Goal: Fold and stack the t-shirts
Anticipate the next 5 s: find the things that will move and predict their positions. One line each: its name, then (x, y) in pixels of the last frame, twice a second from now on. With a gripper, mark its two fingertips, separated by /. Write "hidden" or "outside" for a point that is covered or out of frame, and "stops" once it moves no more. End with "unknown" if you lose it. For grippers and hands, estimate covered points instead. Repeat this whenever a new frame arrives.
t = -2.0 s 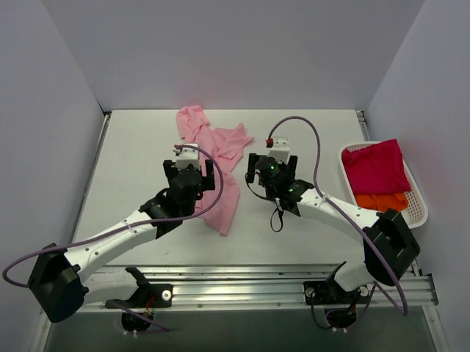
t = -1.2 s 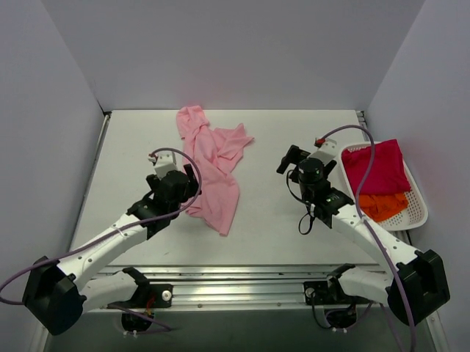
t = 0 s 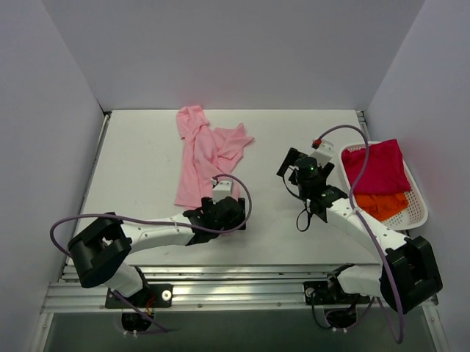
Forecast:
pink t-shirt: (211, 169) (211, 169) (210, 169) (208, 167) (207, 166) (207, 166) (207, 166) (215, 169) (239, 189) (264, 192) (231, 206)
robot's left gripper: (220, 217)/(244, 218) (220, 224)/(243, 224) (230, 225)/(234, 225) (213, 221)/(213, 221) (196, 223)/(196, 223) (196, 224)/(196, 224) (196, 224)/(196, 224) (190, 212)/(191, 212) (161, 178)/(161, 178) (129, 157)/(129, 157) (160, 129)/(160, 129)
robot's right gripper: (284, 164)/(307, 174) (284, 165)/(306, 175) (284, 166)/(306, 176) (280, 160)/(302, 171) (237, 149)/(254, 158) (236, 138)/(251, 146) (246, 141)/(246, 141) (261, 150)/(261, 150) (306, 126)/(306, 126) (374, 109)/(374, 109) (271, 97)/(271, 97)

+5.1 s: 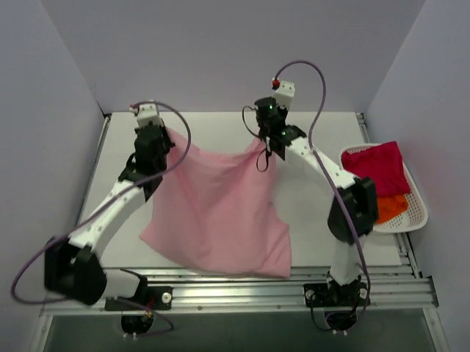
pink t-shirt: (220, 211) (226, 167) (226, 167) (226, 167) (226, 167) (226, 167) (226, 168) stops
robot's left gripper: (161, 126)/(161, 126) (159, 127)/(175, 118) (141, 116)/(160, 106) (151, 185)/(168, 171) (150, 196)/(167, 181) (148, 199)/(164, 183) (148, 200)/(165, 184) (150, 187)/(167, 172) (150, 187)/(168, 173) (152, 188)/(170, 175) (153, 189)/(171, 175)
robot's right gripper: (271, 112)/(271, 112) (277, 103)/(296, 113) (279, 89)/(298, 102) (270, 159)/(288, 174) (289, 193)/(307, 211) (276, 207)/(289, 220) (280, 214)/(280, 214) (268, 159)/(285, 175) (270, 183)/(290, 198) (285, 208)/(296, 216) (284, 212)/(293, 219)

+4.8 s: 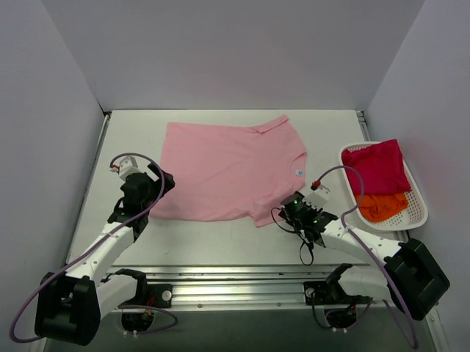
pink t-shirt: (228, 171) (228, 171) (231, 172) (234, 174) (237, 175) stops
robot's right gripper: (285, 211)/(294, 217) (289, 208)/(296, 213) (287, 207)/(287, 207) (289, 214)/(289, 214) (299, 228)/(299, 228) (300, 227)/(311, 238) (262, 168)/(277, 177) (269, 109)/(280, 117) (282, 111)/(290, 118) (275, 117)/(282, 123) (272, 114)/(279, 120)

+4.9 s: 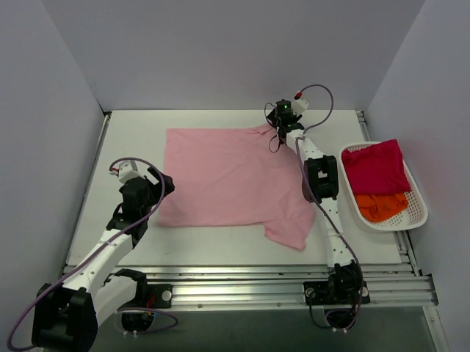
robot's left gripper: (152, 190)/(170, 177) (151, 191)/(170, 179) (150, 192)/(169, 179) (148, 190)/(168, 177) (164, 183)/(184, 173) (171, 196)/(192, 187) (177, 224)/(198, 215) (174, 224)/(195, 213) (171, 224)/(193, 212) (171, 224)/(192, 212) (167, 229)/(187, 216)
robot's right gripper: (272, 114)/(279, 121) (268, 112)/(274, 118) (249, 104)/(257, 113) (223, 73)/(237, 80) (264, 93)/(284, 104) (293, 161)/(311, 174) (299, 198)/(316, 211) (300, 232)/(313, 243) (296, 230)/(308, 239) (297, 227)/(297, 227) (296, 225)/(296, 225)

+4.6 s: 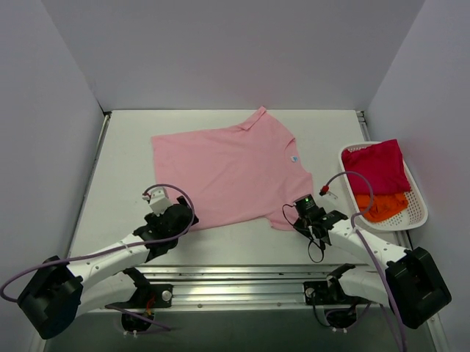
pink t-shirt: (234, 176) (233, 176) (232, 176) (231, 176) (231, 176) (231, 175) (257, 178) (267, 195) (247, 152) (239, 78) (226, 138)
robot's left gripper: (171, 223)/(192, 212) (166, 229)/(186, 216) (163, 230)/(183, 216) (163, 241)/(183, 228) (163, 238)/(182, 226) (174, 227)/(174, 227) (170, 183)/(170, 183) (170, 137)/(170, 137) (163, 97)/(163, 97) (151, 47)/(151, 47) (169, 168)/(169, 168)
robot's right gripper: (297, 227)/(297, 227) (296, 225)/(296, 225) (294, 222)/(294, 222) (297, 218)/(297, 218) (298, 217)/(298, 217) (300, 212)/(300, 212) (340, 160)/(340, 160) (353, 122)/(353, 122) (305, 79)/(305, 79) (333, 34)/(333, 34) (309, 142)/(309, 142)

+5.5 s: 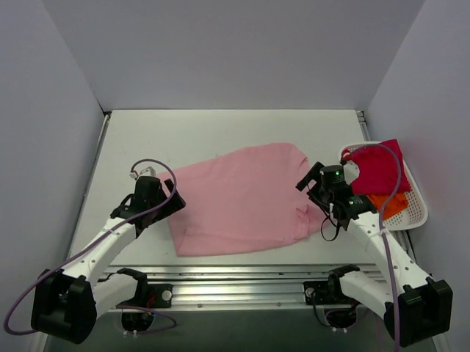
robot's left gripper: (165, 213)/(185, 203) (163, 211)/(183, 200) (165, 193)/(184, 181) (152, 181)/(169, 166) (157, 176)/(175, 162) (167, 206)/(187, 193) (174, 215)/(194, 204) (181, 223)/(201, 213) (181, 232)/(202, 225) (181, 243)/(201, 238) (189, 238)/(207, 234)
robot's right gripper: (298, 183)/(315, 198) (297, 181)/(315, 196) (272, 152)/(287, 163) (270, 130)/(284, 141) (278, 149)/(295, 161) (299, 191)/(317, 205) (293, 206)/(309, 218) (304, 211)/(306, 212) stops

